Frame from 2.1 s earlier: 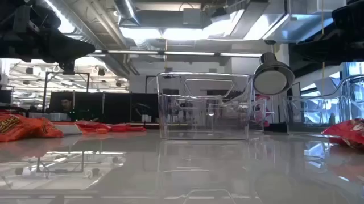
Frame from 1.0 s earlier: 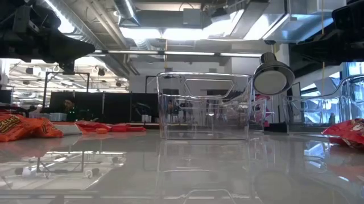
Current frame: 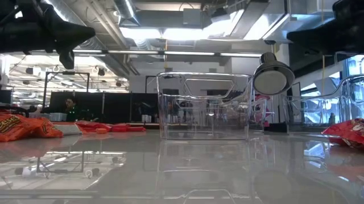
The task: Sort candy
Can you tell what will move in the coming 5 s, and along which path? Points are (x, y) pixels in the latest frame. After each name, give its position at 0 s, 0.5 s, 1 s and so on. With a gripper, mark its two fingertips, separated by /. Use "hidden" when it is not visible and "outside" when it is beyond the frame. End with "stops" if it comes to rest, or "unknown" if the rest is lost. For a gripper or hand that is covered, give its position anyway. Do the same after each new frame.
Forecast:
orange Reese's candy packet: (66, 129) (66, 129) (66, 129) (66, 129) (66, 129) (66, 129) (66, 129) (66, 129) (74, 122) (110, 91) (164, 65)
robot's left gripper: (95, 33)/(94, 32) (102, 31)/(102, 31) (124, 19)/(124, 19) (122, 40)/(126, 36) (92, 82)/(106, 82) (80, 100)/(93, 104) (61, 127)/(74, 132) (62, 134)/(71, 137) (68, 132)/(71, 133) (116, 86)/(120, 86) (176, 60)/(180, 57)
robot's right gripper: (285, 37)/(285, 38) (280, 47)/(280, 48) (277, 56)/(277, 56) (276, 55)/(276, 56) (278, 66)/(277, 67) stops

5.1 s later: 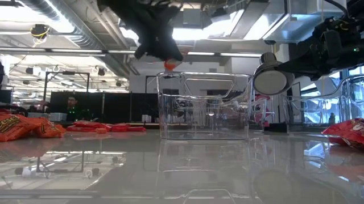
orange Reese's candy packet: (175, 60) (176, 91) (184, 116) (187, 128) stops
orange Reese's candy packet: (13, 127) (13, 127) (13, 127) (13, 127) (13, 127) (13, 127) (13, 127) (13, 127) (13, 127) (18, 123) (53, 96)
robot's left gripper: (177, 63)/(180, 61) (179, 87)/(183, 86) (175, 86)/(185, 80) (144, 66)/(152, 57) (108, 68)/(115, 60) (72, 71)/(81, 65) (27, 87)/(36, 86) (21, 120)/(27, 120) (23, 122)/(23, 122) (24, 122)/(24, 122) (67, 84)/(67, 84)

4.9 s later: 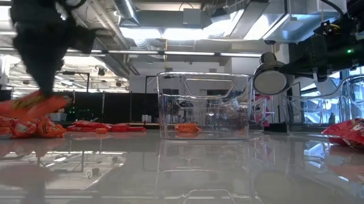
orange Reese's candy packet: (34, 107) (127, 54) (154, 74) (181, 95) (190, 109) (185, 122) stops
orange Reese's candy packet: (49, 127) (49, 127) (49, 127) (49, 127) (49, 127) (49, 127) (49, 127) (50, 127) (51, 127) (53, 128) (58, 128)
robot's left gripper: (52, 94)/(52, 94) (136, 45)/(136, 45) (181, 61)/(181, 61) (189, 92)/(189, 92) (188, 93)/(189, 92) (169, 72)/(176, 65) (102, 69)/(109, 62) (62, 86)/(70, 81) (49, 107)/(59, 101) (40, 128)/(53, 124) (53, 130)/(59, 128)

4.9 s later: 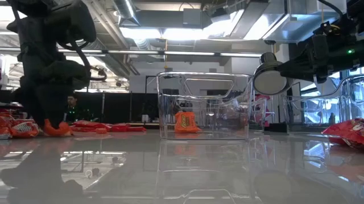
orange Reese's candy packet: (57, 128) (63, 127) (133, 61) (174, 54) (194, 75) (198, 96) (201, 114) (202, 125) stops
robot's left gripper: (49, 131)/(58, 128) (60, 127)/(62, 126) (131, 61)/(132, 59) (175, 53)/(176, 50) (194, 75)/(195, 74) (190, 73)/(196, 67) (124, 65)/(131, 57) (68, 83)/(78, 82) (51, 99)/(65, 100) (45, 115)/(62, 117) (41, 132)/(58, 134)

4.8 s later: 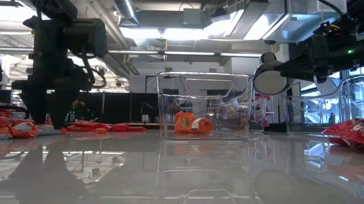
orange Reese's candy packet: (48, 129) (49, 129) (49, 129) (49, 129) (116, 88) (184, 48) (190, 120) (178, 129) stops
robot's left gripper: (40, 125)/(56, 128) (39, 134)/(56, 137) (41, 136)/(52, 138) (51, 131)/(58, 132) (134, 82)/(140, 76) (188, 49)/(192, 41) (189, 81)/(197, 71) (177, 78)/(184, 66) (117, 69)/(126, 58) (59, 82)/(71, 75) (31, 103)/(47, 103)

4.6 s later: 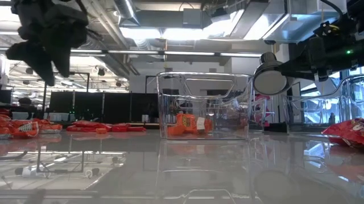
orange Reese's candy packet: (26, 130) (27, 130) (28, 131) (36, 126) (76, 100) (116, 74) (150, 71) (175, 102) (188, 119) (192, 127) (192, 127)
robot's left gripper: (53, 85)/(65, 78) (31, 107)/(47, 108) (25, 132)/(45, 135) (32, 134)/(48, 138) (39, 133)/(48, 135) (97, 87)/(105, 84) (166, 58)/(171, 53) (179, 79)/(186, 76) (178, 78)/(190, 69) (130, 68)/(141, 58) (62, 88)/(76, 81)

